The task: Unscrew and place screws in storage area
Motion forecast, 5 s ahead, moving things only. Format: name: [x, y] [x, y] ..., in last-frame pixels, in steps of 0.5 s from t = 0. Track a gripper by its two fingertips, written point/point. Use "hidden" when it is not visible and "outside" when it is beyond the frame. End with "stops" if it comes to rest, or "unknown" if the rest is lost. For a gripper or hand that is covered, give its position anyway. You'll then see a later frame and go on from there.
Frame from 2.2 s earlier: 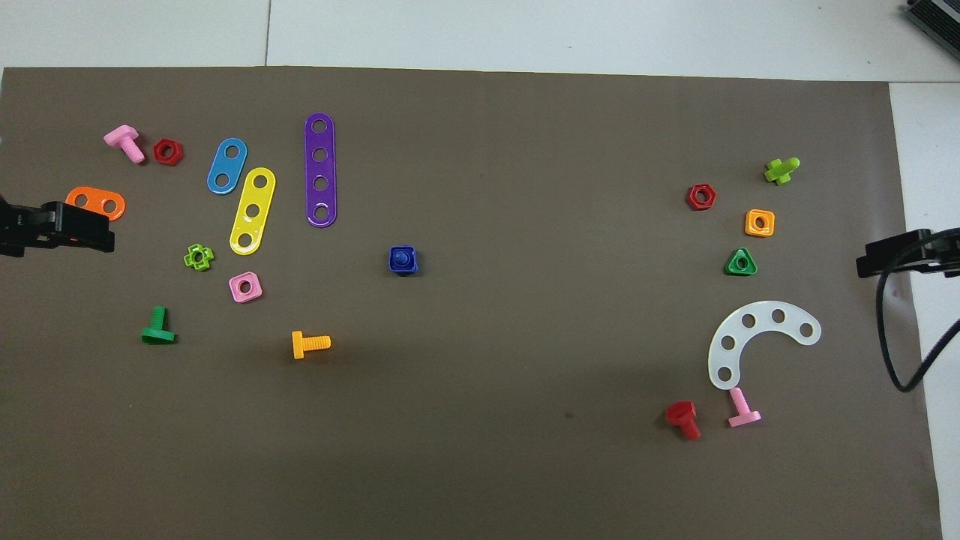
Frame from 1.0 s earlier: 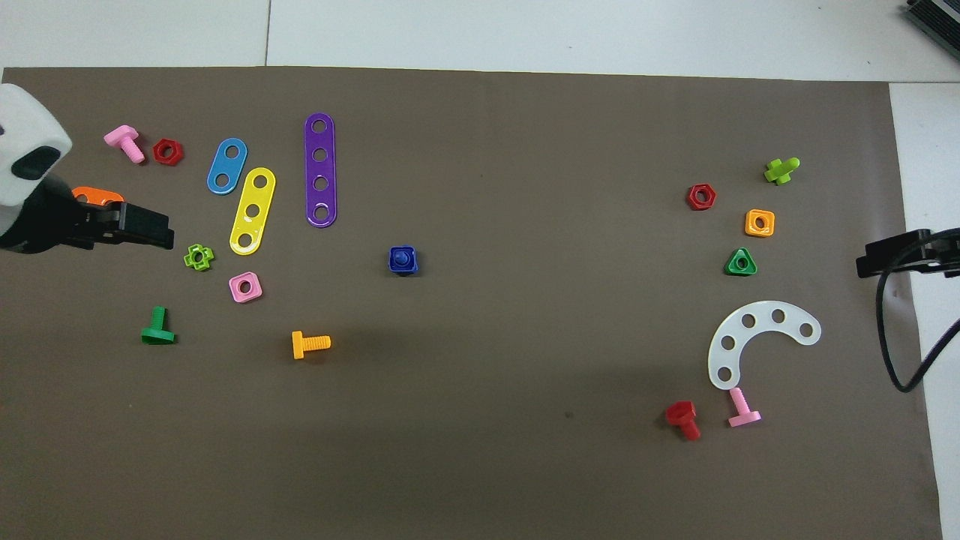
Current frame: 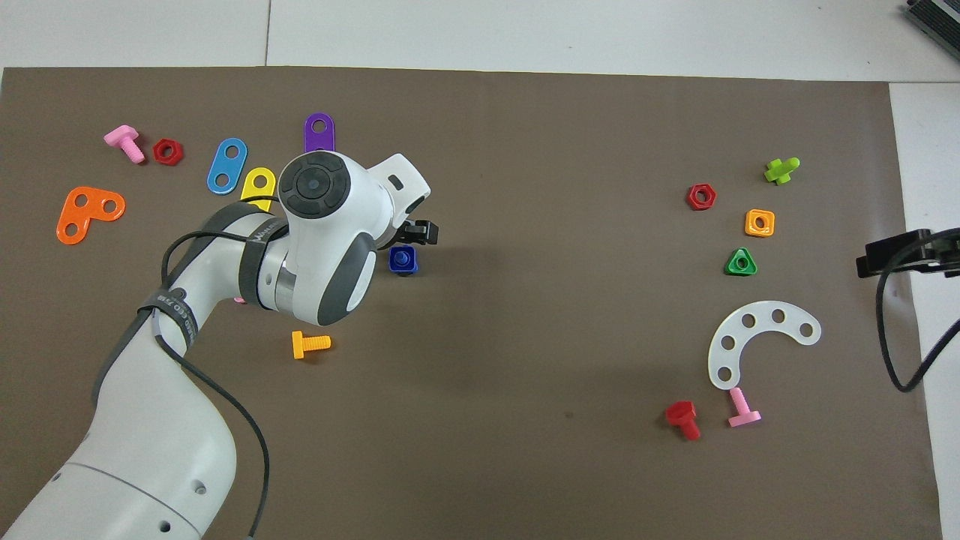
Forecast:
blue square nut: [402, 260] [402, 260] [402, 260] [402, 260] [402, 260] [402, 256] [377, 242] [324, 241] [314, 262] stops
robot's left gripper: [421, 234]/[370, 231] [426, 252]/[379, 245] [428, 257]/[387, 250] [422, 261]/[386, 254] [416, 258]/[390, 253] [415, 255]/[389, 251] [393, 238]/[366, 236] [320, 243]/[293, 242] [332, 260]/[295, 258] [310, 222]/[255, 221] [167, 221]/[98, 222]
robot's right gripper: [947, 267]/[865, 267] [947, 267]/[865, 267] [947, 267]/[865, 267] [947, 267]/[865, 267] [947, 267]/[865, 267] [947, 267]/[865, 267] [947, 267]/[865, 267] [947, 267]/[865, 267] [947, 267]/[865, 267] [865, 245]/[786, 248] [579, 235]/[515, 231]

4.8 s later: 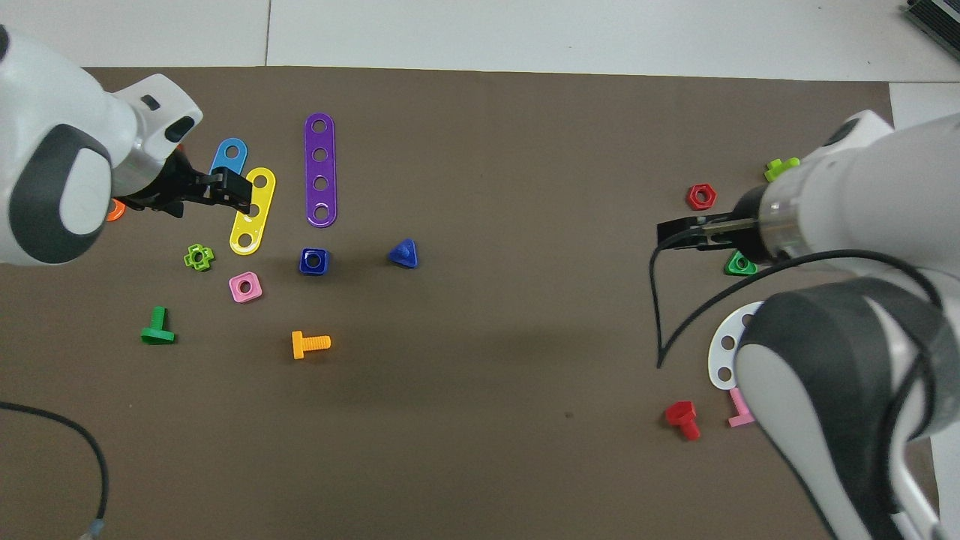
blue triangular-head screw: [403, 255] [403, 255] hidden hidden hidden hidden hidden hidden [605, 186] [618, 196] [672, 234]
robot's left gripper: [234, 207]/[171, 211] [113, 234]/[38, 236] [93, 261]/[12, 263] [107, 261]/[22, 261] [106, 260]/[21, 261] [103, 257]/[19, 259] [101, 248]/[16, 250] stops
robot's right gripper: [703, 235]/[633, 237] [478, 237]/[419, 231] [433, 235]/[380, 231] [422, 250]/[379, 249] [422, 254]/[392, 254] [414, 251]/[388, 251] [411, 249]/[387, 249] [410, 241]/[399, 241] [518, 175]/[507, 175] [705, 214]/[694, 216] [705, 241]/[695, 243]

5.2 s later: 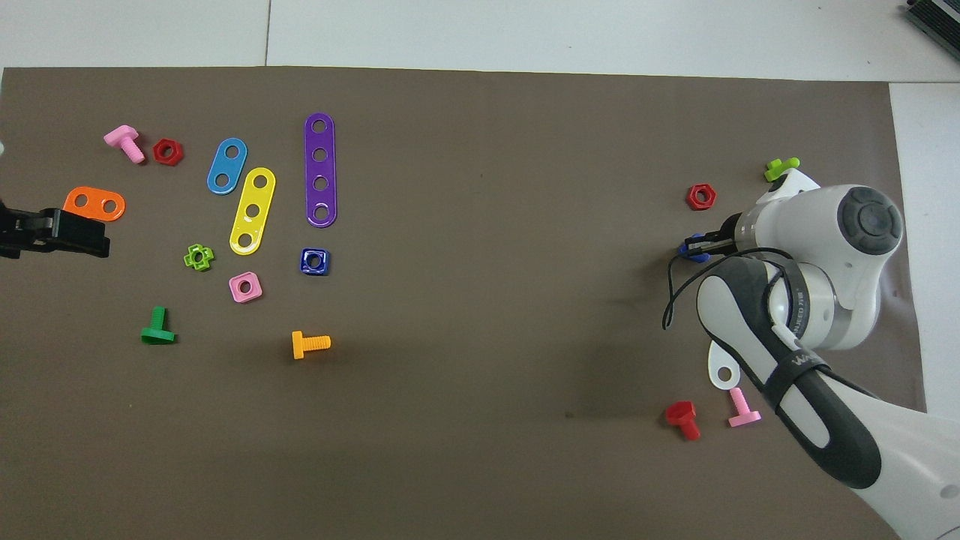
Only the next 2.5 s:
robot's right gripper: [706, 242]/[692, 244] [758, 216]/[704, 218] [883, 245]/[812, 240] [925, 278]/[851, 268] [946, 272]/[866, 269] [952, 263]/[869, 261]

